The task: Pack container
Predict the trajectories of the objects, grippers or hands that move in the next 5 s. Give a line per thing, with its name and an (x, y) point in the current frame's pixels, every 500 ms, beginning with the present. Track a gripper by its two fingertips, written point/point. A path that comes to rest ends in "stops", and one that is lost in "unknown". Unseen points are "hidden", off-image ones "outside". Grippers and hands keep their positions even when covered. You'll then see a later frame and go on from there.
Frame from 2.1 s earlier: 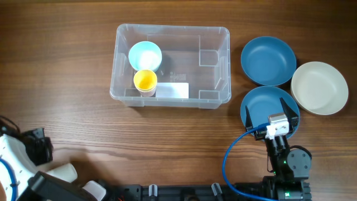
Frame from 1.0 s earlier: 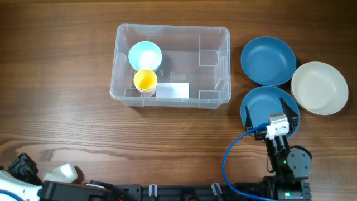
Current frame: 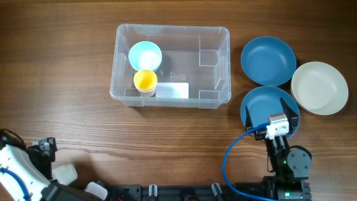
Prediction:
cream cup: (60, 175) (60, 175) (59, 176) (59, 175) (58, 174) (57, 172) (54, 166) (35, 140) (47, 89) (83, 61) (116, 51)
robot's left gripper: (57, 182)/(57, 152) (63, 196)/(55, 171) (59, 195)/(49, 170) (59, 192)/(48, 168) (61, 191)/(52, 170) (60, 187)/(53, 172) (57, 178)/(50, 163) (35, 150)/(31, 133) (41, 93)/(48, 76) (75, 60)/(89, 50) (115, 50)/(132, 47)

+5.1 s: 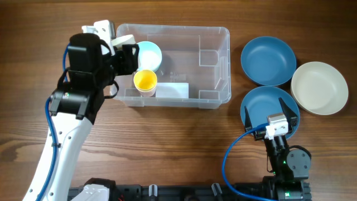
cream cup: (123, 49) (131, 45) (136, 47) (135, 46) (132, 42) (133, 56) (138, 58) (140, 59) (138, 60) (137, 59) (135, 62)
robot's left gripper: (119, 49)/(137, 47) (125, 45)/(143, 45) (127, 44)/(145, 44) (127, 48)/(145, 46) (125, 43)/(143, 41) (125, 56)/(143, 54) (131, 59)/(147, 58) (134, 60)/(151, 60) (132, 61)/(153, 61) (131, 61)/(148, 60) (131, 64)/(147, 63)

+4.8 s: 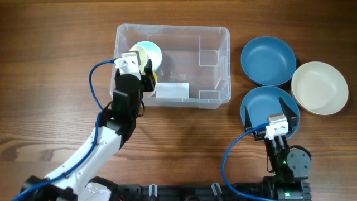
cream cup: (137, 59) (132, 66) (137, 69) (141, 73) (143, 77) (145, 79) stops
robot's left gripper: (132, 61)/(148, 61) (128, 70)/(144, 70) (133, 72)/(148, 72) (130, 73)/(152, 73) (129, 73)/(153, 74) (125, 70)/(148, 69) (99, 70)/(133, 69) (70, 100)/(102, 87) (66, 107)/(96, 91) stops
robot's right gripper: (247, 106)/(279, 99) (247, 106)/(279, 99) (247, 106)/(279, 99) (247, 106)/(279, 99) (247, 106)/(279, 99) (247, 106)/(279, 99) (247, 106)/(279, 99) (247, 106)/(279, 99) (247, 106)/(279, 99) (247, 106)/(279, 99) (251, 103)/(286, 92)

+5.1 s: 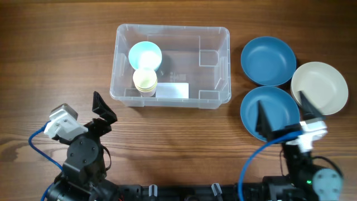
blue bowl: (269, 114) (269, 114) (269, 114) (269, 114) (269, 114) (269, 114) (262, 113) (261, 110) (267, 104) (254, 82) (215, 67)
robot's right gripper: (264, 98)/(301, 91) (264, 84)/(299, 83) (285, 97)/(312, 117) (279, 98)/(303, 116) (288, 99)/(312, 118) (279, 117)/(297, 132) (282, 124)/(288, 128) (283, 128)/(283, 128) (293, 121)/(293, 121) (301, 87)/(301, 87) (237, 57)/(237, 57)

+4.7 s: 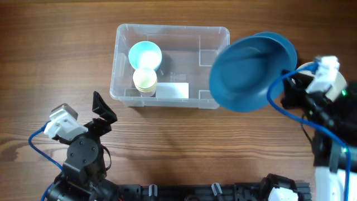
blue bowl: (249, 74) (192, 62) (191, 65) (187, 71) (185, 74) stops
robot's right gripper: (282, 70)/(282, 70) (224, 53)/(224, 53) (222, 58)/(222, 58) (217, 57)/(221, 57) (225, 54)/(231, 55) (317, 69)/(338, 87) (302, 86)/(322, 105) (283, 79)/(306, 90) (243, 69)/(269, 61) (240, 83)/(261, 71) (249, 76)/(261, 71)

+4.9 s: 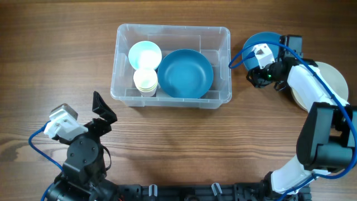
blue bowl: (269, 56) (269, 56) (273, 58) (289, 43) (258, 31) (197, 55) (187, 68) (187, 73) stops
cream bowl: (320, 88) (320, 88) (323, 92) (329, 97) (330, 97) (330, 97) (330, 97) (330, 97) (330, 97) (330, 97) (328, 108)
robot's right gripper: (249, 77)/(261, 71) (252, 76)/(260, 72) (253, 75)/(255, 75) (258, 60)/(258, 60) (237, 42)/(237, 41) (167, 75)/(167, 75) (161, 76)/(173, 66) (268, 64)/(290, 64) (302, 85)/(325, 95) (297, 93)/(311, 100) (302, 98)/(302, 98)

